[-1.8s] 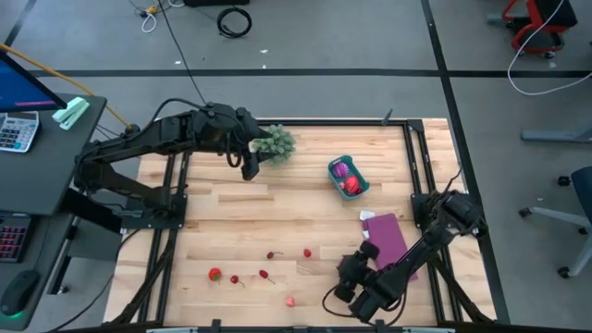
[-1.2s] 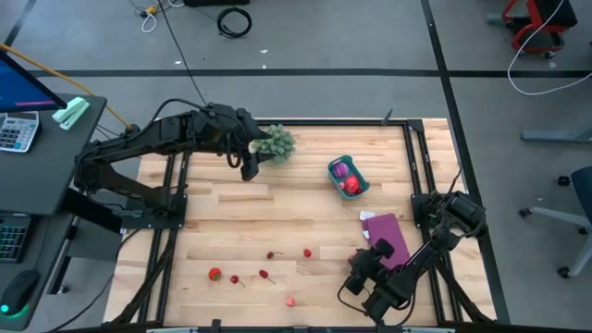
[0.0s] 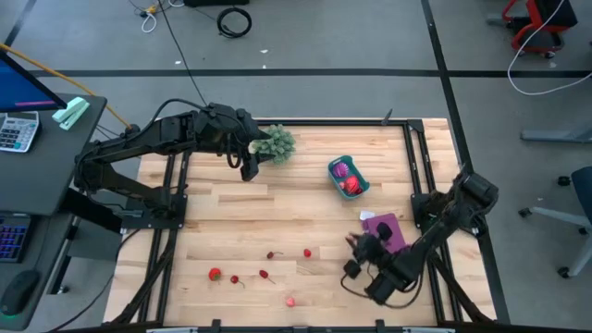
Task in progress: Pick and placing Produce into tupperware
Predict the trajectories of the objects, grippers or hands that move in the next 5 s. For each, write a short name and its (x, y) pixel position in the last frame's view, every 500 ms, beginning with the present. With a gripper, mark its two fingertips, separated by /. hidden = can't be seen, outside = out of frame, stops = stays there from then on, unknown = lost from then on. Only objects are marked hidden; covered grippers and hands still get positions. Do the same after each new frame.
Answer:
small pink fruit: (350, 240) hidden hidden hidden (342, 180) (342, 180) (342, 180) (342, 180) hidden hidden hidden
robot's right gripper: (345, 236)/(349, 232) (350, 180)/(355, 176) (337, 172)/(343, 167) (318, 198)/(323, 190) (310, 256)/(313, 244) (303, 255)/(306, 241) (303, 253)/(307, 243) (304, 238)/(306, 231) (339, 174)/(345, 169) (348, 177)/(354, 173) (346, 178)/(354, 172)

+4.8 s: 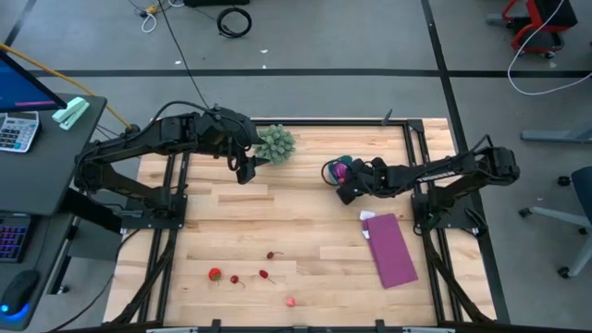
robot's left gripper: (265, 143)/(269, 160) (260, 157)/(263, 175) (260, 225)/(262, 242) (270, 244)/(274, 258) (273, 247)/(277, 258) (275, 246)/(277, 252) (290, 236)/(291, 239) (326, 180)/(327, 183) (344, 168)/(345, 170) (346, 173)/(347, 177) (345, 172)/(347, 178)
robot's right gripper: (347, 178)/(354, 173) (334, 178)/(343, 170) (329, 220)/(334, 209) (330, 224)/(336, 213) (330, 223)/(336, 212) (330, 222)/(336, 211) (330, 221)/(336, 210) (335, 239)/(339, 228) (340, 255)/(345, 245) (348, 271)/(355, 263) (349, 272)/(355, 264)

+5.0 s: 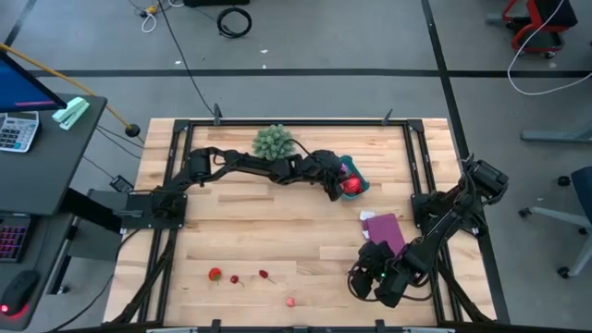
robot's left gripper: (345, 172)/(347, 178) (323, 174)/(324, 181) (273, 208)/(273, 217) (230, 197)/(234, 207) (218, 217)/(221, 225) (216, 265)/(215, 274) (215, 276)/(213, 285) (217, 274)/(215, 282) (208, 265)/(207, 273) (194, 267)/(194, 281) (185, 261)/(184, 272)
robot's right gripper: (349, 272)/(355, 264) (344, 267)/(350, 258) (324, 274)/(327, 262) (304, 282)/(305, 270) (294, 273)/(293, 260) (283, 240)/(283, 228) (284, 237)/(284, 225) (286, 245)/(285, 233) stops

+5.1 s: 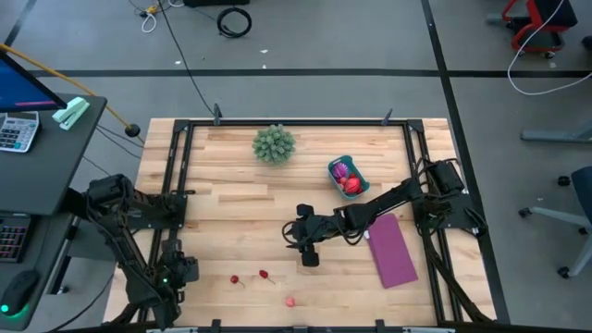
robot's left gripper: (183, 257)/(183, 268) (182, 258)/(184, 269) (185, 256)/(187, 266) (188, 260)/(188, 261) (235, 222)/(235, 223) (320, 186)/(320, 186) (342, 163)/(342, 163) (351, 169)/(351, 169) (344, 169)/(345, 171) (337, 155)/(338, 161) (260, 171)/(260, 176)
robot's right gripper: (286, 247)/(285, 235) (286, 247)/(285, 235) (286, 247)/(285, 235) (286, 245)/(286, 233) (315, 261)/(317, 252) (339, 278)/(343, 269) (345, 278)/(350, 270) (342, 272)/(347, 264) (341, 270)/(346, 261) (330, 275)/(334, 263) (303, 293)/(303, 275)

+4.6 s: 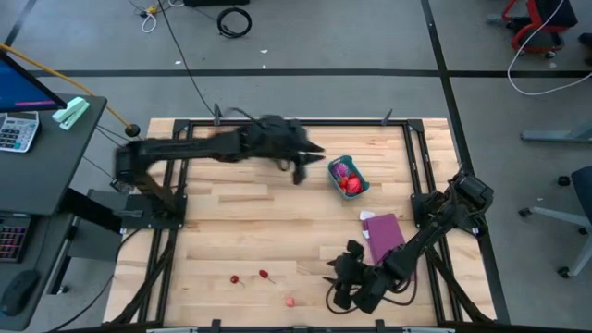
small pink fruit: (290, 302) (290, 302) (290, 302) (290, 302) hidden hidden hidden hidden hidden hidden (351, 173)
robot's left gripper: (325, 152)/(326, 159) (250, 172)/(250, 177) (240, 184)/(240, 185) (237, 189)/(237, 190) (237, 189)/(237, 191) (237, 189)/(237, 191) (240, 206)/(240, 207) (252, 233)/(252, 236) (254, 250)/(254, 253) (245, 266)/(244, 274) (244, 280)/(242, 289)
robot's right gripper: (323, 277)/(328, 263) (301, 299)/(299, 280) (283, 310)/(279, 292) (288, 305)/(285, 291) (286, 295)/(286, 293) (308, 229)/(309, 227) (343, 183)/(346, 181) (345, 173)/(349, 171) (339, 170)/(346, 166) (322, 194)/(327, 187) (322, 203)/(327, 196)

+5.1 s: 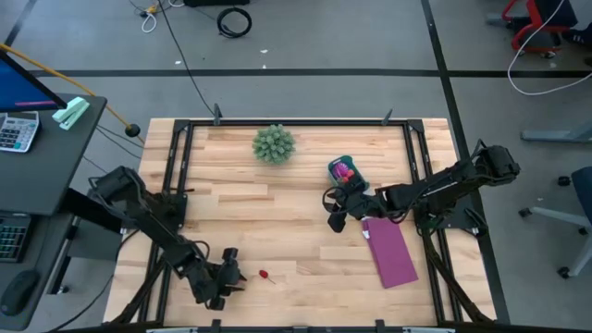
robot's left gripper: (246, 281)/(244, 289) (249, 283)/(247, 291) (258, 275)/(258, 276) (293, 210)/(293, 210) (340, 181)/(340, 181) (355, 172)/(355, 173) (350, 167)/(351, 169) (353, 155)/(354, 159) (320, 131)/(314, 135) (288, 146)/(281, 153) (274, 180)/(274, 188)
robot's right gripper: (322, 203)/(327, 196) (322, 203)/(327, 195) (322, 203)/(327, 196) (329, 239)/(332, 231) (336, 250)/(339, 241) (354, 267)/(357, 260) (351, 261)/(354, 253) (346, 256)/(349, 248) (308, 273)/(308, 262) (274, 285)/(274, 274) (275, 290)/(273, 279)

